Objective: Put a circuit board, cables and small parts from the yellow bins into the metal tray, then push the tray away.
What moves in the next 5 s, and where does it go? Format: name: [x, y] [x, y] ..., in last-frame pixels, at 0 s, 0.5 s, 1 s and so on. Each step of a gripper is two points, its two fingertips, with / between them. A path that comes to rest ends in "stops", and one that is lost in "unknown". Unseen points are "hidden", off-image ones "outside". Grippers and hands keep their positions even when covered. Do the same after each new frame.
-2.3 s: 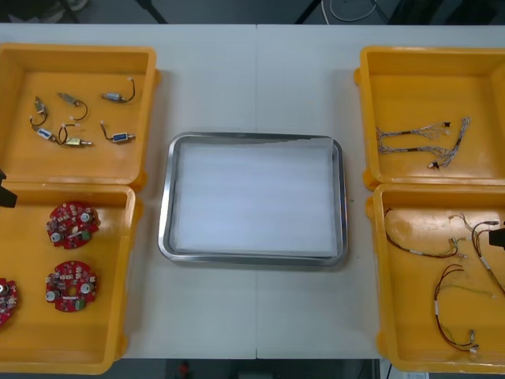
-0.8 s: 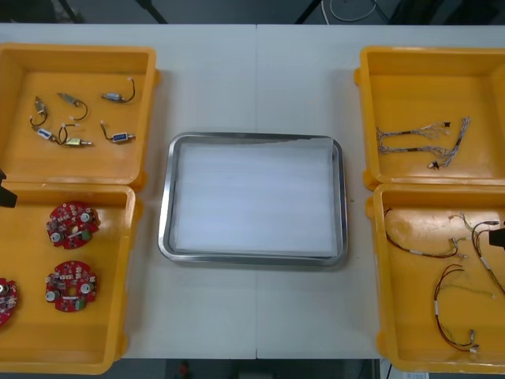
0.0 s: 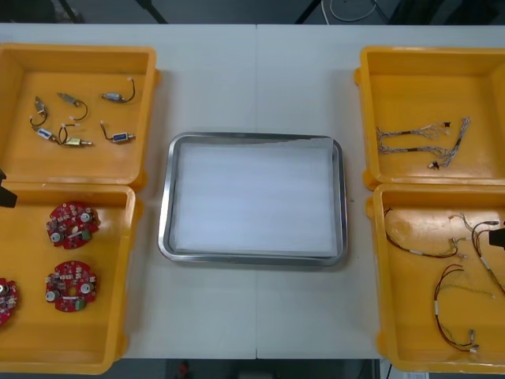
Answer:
red, black and yellow cable: [486, 259] [486, 259] [486, 259] [486, 259] [486, 259] [486, 259] [486, 259] [486, 259] [486, 259] [486, 259] [495, 254]
robot's left gripper: [14, 202]/outside [14, 202]/outside [13, 212]/outside [20, 212]/outside [13, 235]/outside [3, 259]/outside [2, 265]/outside [16, 282]/outside [18, 283]/outside [18, 287]/outside [11, 287]/[3, 286]
robot's right gripper: [490, 239]/outside [490, 239]/outside [490, 240]/outside outside outside outside [489, 265]/outside [477, 270]/[502, 264] [472, 275]/[496, 269] [481, 271]/[486, 269] [489, 273]/[489, 272]

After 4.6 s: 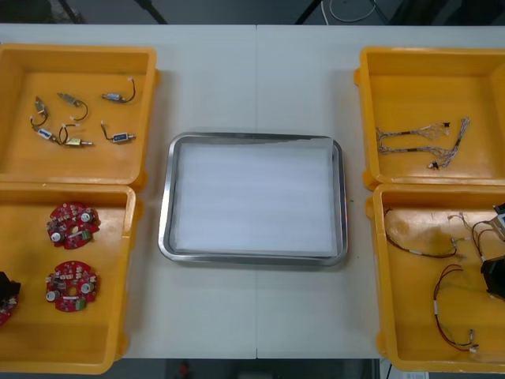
round red circuit board: [3, 302] [3, 302] [1, 287] [6, 248] [46, 219] [110, 212] [161, 221] [192, 230] [203, 231] stops
red, black and yellow cable: [487, 259] [497, 253] [500, 225] [495, 206] [471, 205] [467, 205] [468, 202] [467, 199] [464, 198] [456, 196] [449, 195]
robot's left gripper: [18, 287]/outside [11, 287]/[3, 286] [1, 284]/outside [20, 236]/[12, 233] [75, 202]/[68, 199] [136, 194]/[128, 191] [189, 204]/[180, 204] [210, 214]/[201, 214] [217, 215]/[209, 215] [224, 212]/[206, 213] [228, 211]/[202, 212]
robot's right gripper: [484, 270]/[484, 270] [498, 269]/[499, 269] outside outside [474, 214]/[475, 214] [474, 215]/[474, 215] [475, 211]/[475, 210] [475, 207]/[475, 207] [475, 207]/[475, 207] [475, 207]/[475, 207] [466, 205]/[467, 205]

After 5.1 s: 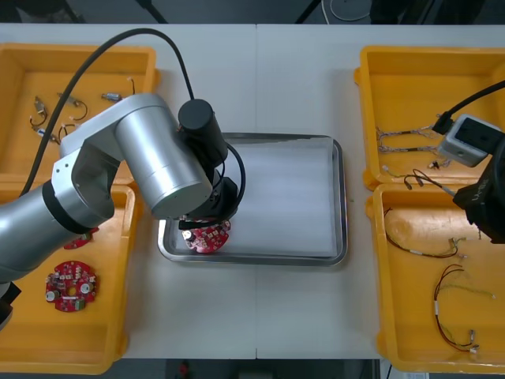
red, black and yellow cable: [447, 194] [386, 192] [318, 194] [293, 203] [284, 220] stops
robot's left gripper: [225, 210]/[199, 211] [191, 168]/[163, 173] [112, 132]/[84, 142] [84, 108]/[58, 119] [60, 93]/[35, 103] [51, 89]/[28, 99] [41, 94]/[20, 105] [54, 97]/[34, 109] [60, 98]/[40, 108] [55, 104]/[44, 110] [52, 110]/[46, 112]
robot's right gripper: [456, 202]/[457, 201] [392, 194]/[392, 194] [319, 197]/[319, 197] [291, 197]/[291, 197] [284, 227]/[284, 227] [285, 245]/[283, 223] [293, 229]/[291, 202] [317, 160]/[323, 130] [395, 110]/[413, 82] [476, 106]/outside [487, 131]/outside

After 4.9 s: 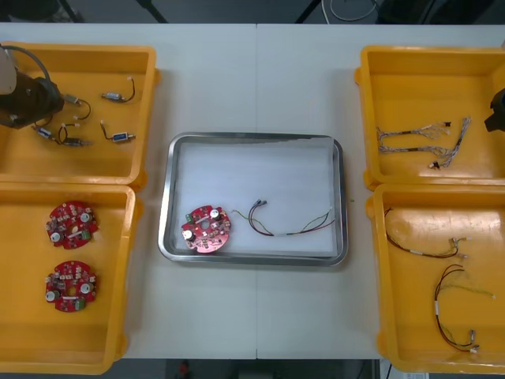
small brass solenoid with wire: [43, 111] [37, 93] [64, 92] [139, 127] [190, 155] [201, 167] [203, 177] stops
grey twisted cable: [455, 144] [455, 144] [455, 144] [455, 144] [455, 144] [454, 144] [452, 143] [468, 136] [486, 109] [450, 87] [383, 88]
robot's left gripper: [53, 110]/[47, 113] [48, 96]/[41, 99] [72, 93]/[64, 94] [156, 132]/[148, 133] [207, 160]/[200, 160] [217, 178]/[204, 177] [221, 179]/[197, 177] [190, 150]/[162, 153] [124, 110]/[97, 122] [71, 108]/[46, 123] [54, 106]/[33, 122]
robot's right gripper: [488, 127]/outside [484, 114]/outside [473, 119]/[498, 129] [456, 133]/[478, 146] [446, 145]/[465, 159] [444, 143]/[461, 157] [448, 150]/[448, 150] [463, 142]/[463, 142] [490, 116]/[490, 116] [463, 80]/[463, 80] [388, 89]/[388, 88]

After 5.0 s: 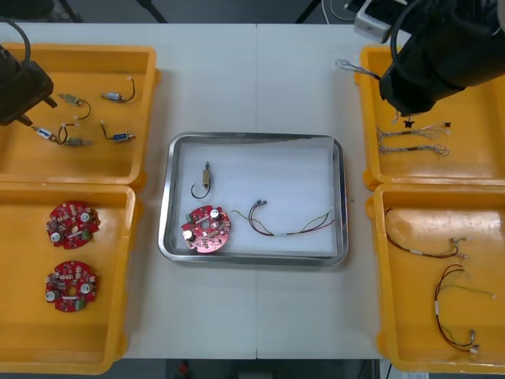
grey twisted cable: [383, 88] [329, 137] [290, 163] [284, 179] [285, 185] stops
small blue solenoid with wire: [49, 135] [49, 135] [47, 136] [46, 138] [46, 130] [48, 117] [65, 107] [120, 117] [187, 148] [221, 171] [227, 174]
robot's left gripper: [54, 106]/[33, 122] [48, 121]/[28, 137] [46, 130]/[27, 145] [48, 134]/[40, 139] [51, 133]/[44, 138] [46, 112]/[38, 115] [65, 98]/[56, 101] [133, 113]/[123, 113] [208, 140]/[199, 140] [229, 164]/[221, 163] [234, 168]/[220, 166]
robot's right gripper: [388, 89]/[388, 88] [341, 141]/[341, 141] [295, 156]/[295, 156] [287, 173]/[287, 173] [290, 188]/[292, 165] [293, 188]/[297, 163] [315, 166]/[329, 143] [343, 133]/[368, 120] [401, 143]/[430, 137] [493, 173]/outside outside

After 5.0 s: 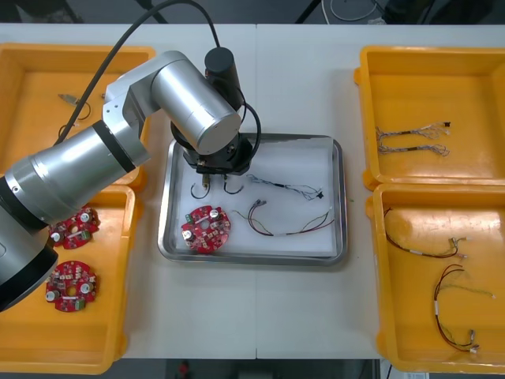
round red circuit board: [206, 229] [206, 229] [206, 229] [206, 229] [206, 229] [206, 229] [206, 229] [206, 229] [206, 229] [204, 218] [203, 208]
red, black and yellow cable: [285, 223] [285, 223] [285, 223] [285, 223] [285, 223] [285, 223] [285, 223] [285, 223] [285, 223] [282, 211] [280, 202]
small brass solenoid with wire: [204, 179] [204, 179] [204, 179] [204, 179] [204, 179] [204, 179] [204, 179] [204, 179] [204, 179] [201, 169] [199, 161]
grey twisted cable: [286, 186] [286, 186] [286, 186] [286, 186] hidden hidden hidden [286, 186] [286, 186] [282, 175] [279, 166]
small blue solenoid with wire: [227, 174] [226, 173] [226, 173] [226, 173] [226, 173] [226, 173] hidden [226, 173] [226, 173] [223, 163] [221, 155]
metal tray with white liner: [253, 199] [253, 199] [253, 199] [253, 199] [253, 199] [253, 199] [253, 199] [253, 199] [253, 199] [251, 187] [249, 178]
robot's left gripper: [234, 168]/[220, 166] [237, 173]/[213, 168] [201, 142]/[173, 140] [113, 121]/[84, 119] [45, 144]/[14, 145] [8, 179]/outside outside stops
robot's right gripper: outside outside [495, 208]/outside [406, 195]/[431, 183] [331, 212]/[350, 190] [283, 231]/[294, 202] [240, 243]/[245, 215] [246, 264]/[247, 236] [250, 272]/[250, 245] [250, 259]/[250, 251] [248, 232]/[248, 225]

